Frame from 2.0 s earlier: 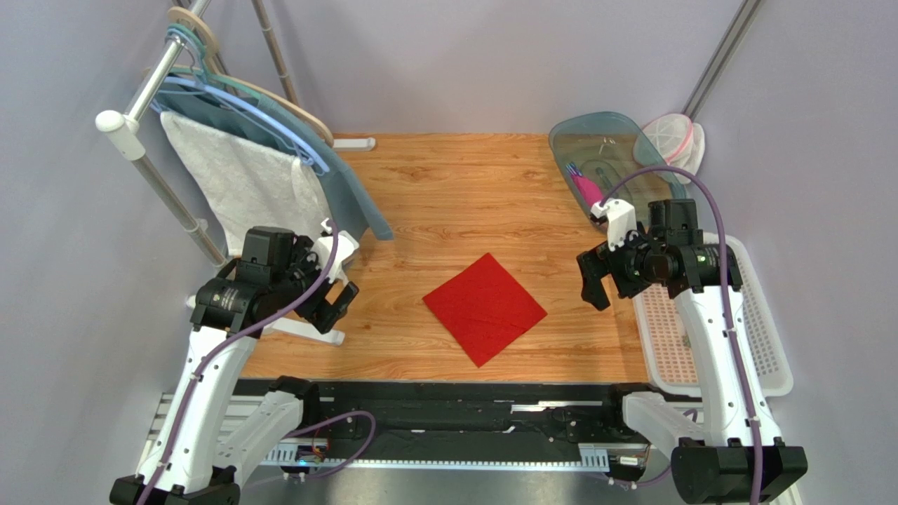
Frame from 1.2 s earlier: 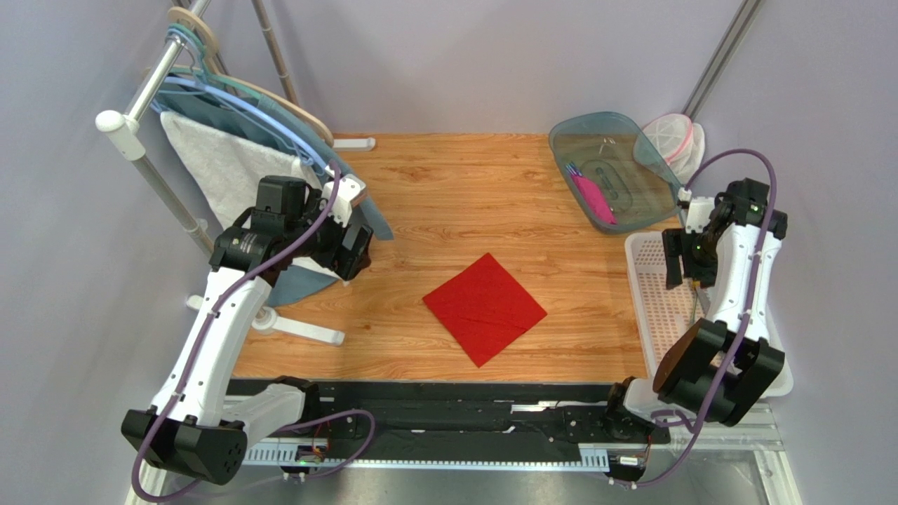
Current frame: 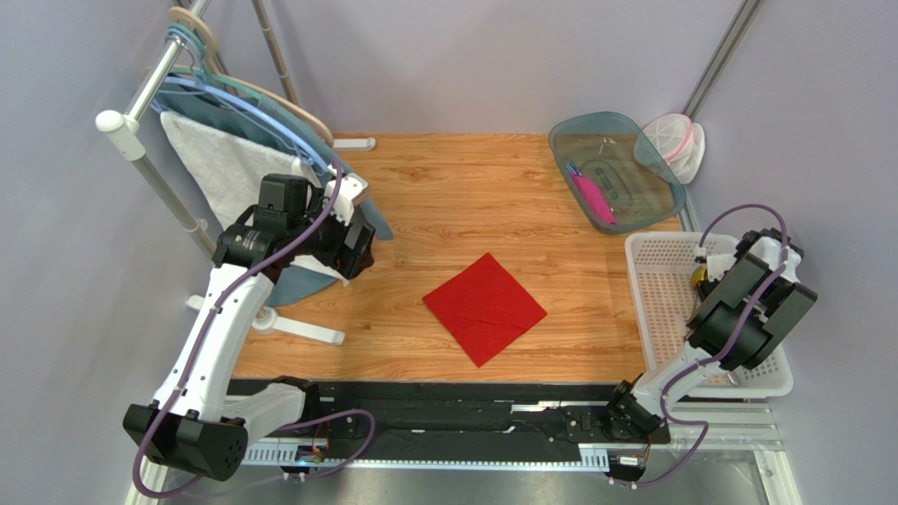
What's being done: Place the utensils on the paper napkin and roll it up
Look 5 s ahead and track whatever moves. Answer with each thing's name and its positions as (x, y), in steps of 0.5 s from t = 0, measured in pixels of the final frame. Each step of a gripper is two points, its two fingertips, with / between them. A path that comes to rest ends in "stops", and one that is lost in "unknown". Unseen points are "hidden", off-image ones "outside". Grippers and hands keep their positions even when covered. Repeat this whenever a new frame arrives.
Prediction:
silver table knife: hidden hidden hidden hidden hidden (688, 278) (624, 260) (522, 258) (500, 282) (495, 283) (487, 271)
robot's left gripper: (342, 237)/(372, 260) (341, 237)/(371, 260) (339, 237)/(370, 261) (338, 232)/(369, 256) (337, 231)/(368, 255) (337, 229)/(369, 252) (331, 227)/(365, 248) (326, 227)/(363, 246) (325, 236)/(362, 252) (324, 238)/(362, 254) (357, 256)/(380, 288)
robot's right gripper: (714, 337)/(729, 336) (705, 341)/(721, 338) (706, 340)/(711, 340) (708, 339)/(708, 339) (697, 323)/(698, 323) (700, 293)/(700, 293) (608, 247)/(609, 247) (516, 266)/(516, 266) (499, 286)/(500, 286) (495, 287)/(496, 287) (488, 274)/(488, 274)

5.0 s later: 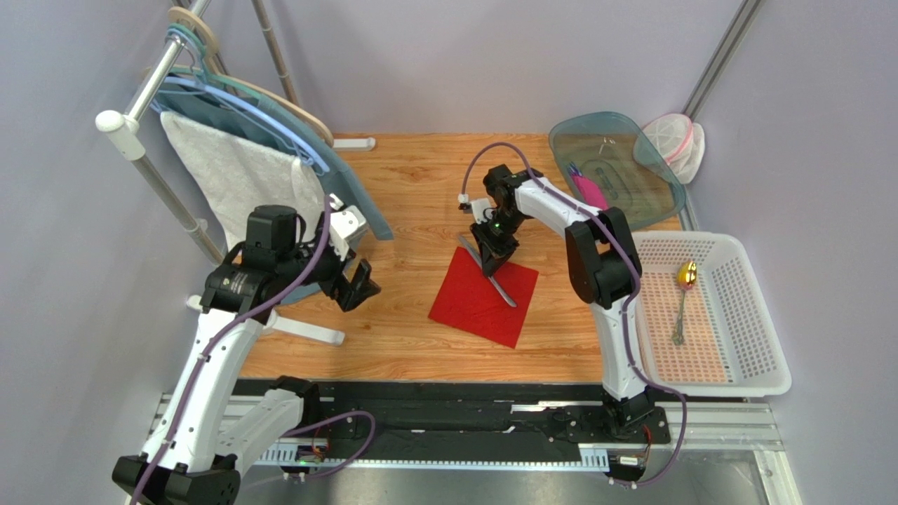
silver table knife: (487, 271) (513, 237) (544, 241) (557, 234) (557, 234) (557, 234) (557, 234) (552, 235) (524, 254) (498, 268) (495, 272)
robot's left gripper: (357, 256)/(380, 288) (440, 266)/(432, 300) (489, 275)/(469, 300) (478, 284)/(467, 305) (456, 284)/(474, 302) (475, 283)/(495, 298) (484, 288)/(496, 311) (488, 282)/(502, 308) (434, 223)/(462, 249) (386, 226)/(418, 248) (379, 230)/(412, 251)
robot's right gripper: (488, 274)/(488, 274) (515, 243)/(516, 243) (544, 245)/(544, 245) (555, 241)/(556, 241) (556, 239)/(556, 239) (556, 238)/(556, 238) (555, 239)/(555, 239) (553, 238)/(553, 239) (521, 259)/(522, 259) (498, 272)/(498, 272) (495, 274)/(496, 274)

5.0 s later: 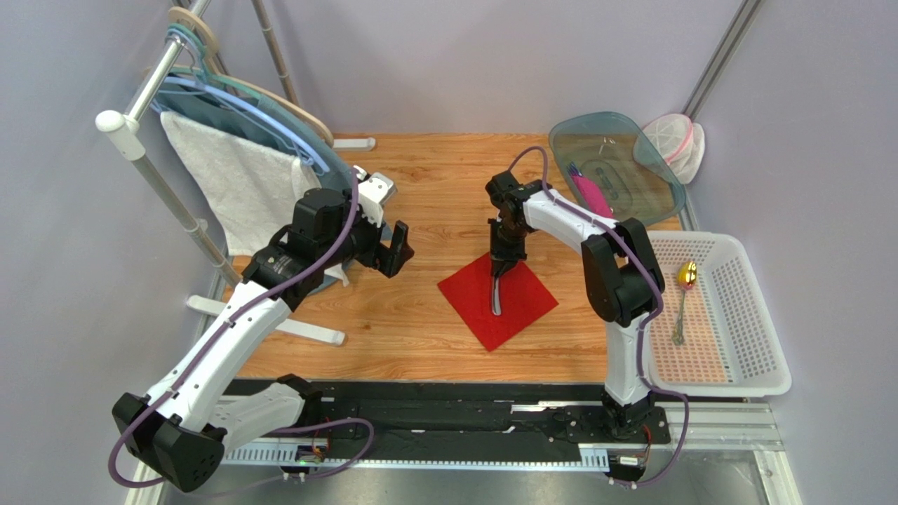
robot's left gripper: (379, 229)/(412, 251) (379, 231)/(411, 252) (380, 232)/(412, 253) (394, 222)/(421, 249) (409, 213)/(433, 240) (415, 210)/(438, 235) stops
robot's right gripper: (495, 274)/(496, 274) (497, 278)/(498, 278) (487, 275)/(504, 278) (515, 216)/(542, 217) (639, 262)/(663, 269) (674, 303)/(677, 304) (683, 303)/(687, 304) (682, 301)/(687, 302) (685, 288)/(693, 290) (669, 292)/(682, 297) (672, 292)/(679, 295)

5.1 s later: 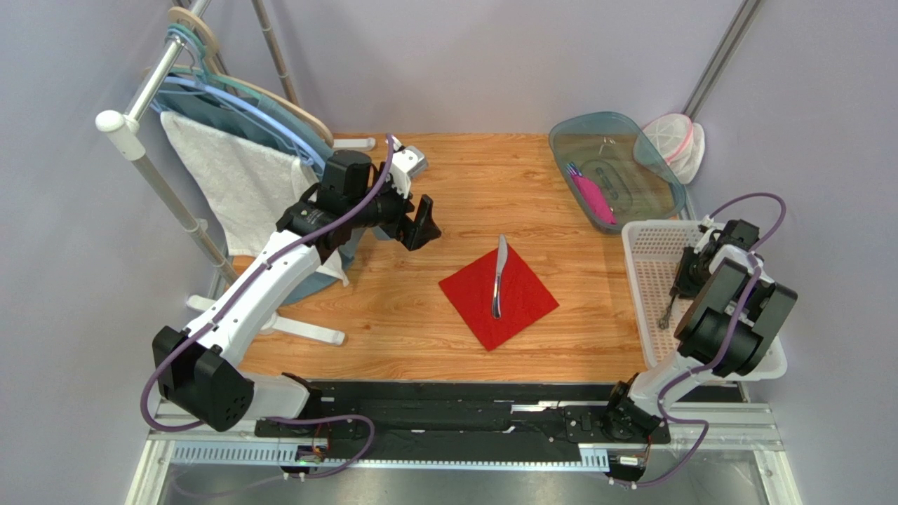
gold-bowled spoon: (676, 289) (677, 285) (667, 265) (614, 243) (536, 254) (516, 272) (511, 274) stops
robot's left gripper: (414, 209)/(440, 232) (414, 209)/(439, 231) (409, 210)/(436, 234) (384, 206)/(414, 219) (379, 229)/(409, 242) (381, 235)/(410, 247) (384, 237)/(412, 248) (385, 236)/(413, 247) (386, 237)/(414, 249) (413, 263)/(427, 296) (465, 319)/(459, 350)
robot's right gripper: (672, 293)/(679, 295) (675, 292)/(675, 292) (687, 268)/(687, 268) (597, 234)/(597, 234) (527, 268)/(527, 268) (515, 278)/(515, 278) (509, 276)/(509, 276) (506, 277)/(507, 277) (503, 277)/(507, 278) (506, 268)/(517, 269) (507, 289)/(527, 286)

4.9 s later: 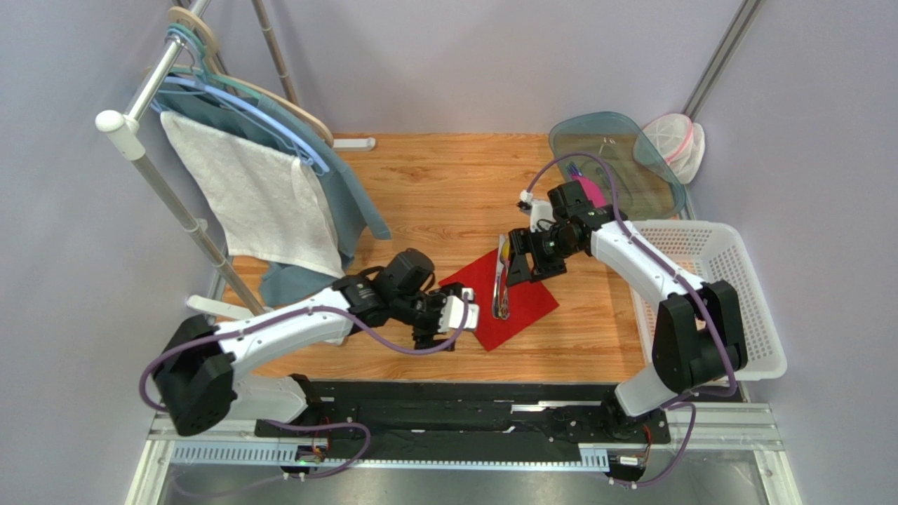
robot's left gripper: (459, 315)/(453, 349) (490, 329)/(482, 350) (492, 340)/(484, 357) (494, 342)/(490, 350) (493, 354)/(493, 354) (497, 346)/(497, 346) (504, 318)/(504, 318) (502, 306)/(502, 306) (506, 300)/(505, 303) (505, 288)/(504, 304) (500, 295)/(500, 298)
robot's right gripper: (507, 285)/(529, 281) (515, 291)/(531, 292) (514, 292)/(530, 293) (515, 289)/(531, 292) (518, 292)/(534, 294) (520, 292)/(534, 294) (524, 295)/(531, 297) (525, 303)/(528, 304) (523, 307)/(527, 309) stops

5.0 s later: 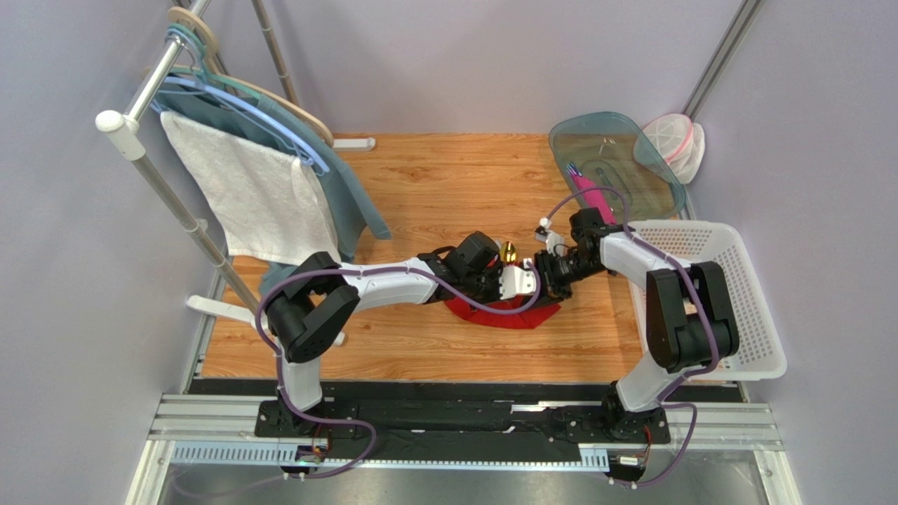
robot's left gripper: (499, 296)/(499, 301) (503, 296)/(503, 297) (499, 297)/(500, 297) (495, 289)/(496, 293) (484, 318)/(484, 321) (477, 319)/(478, 322) (478, 317)/(480, 319) (474, 314)/(476, 316) (481, 301)/(483, 303) stops

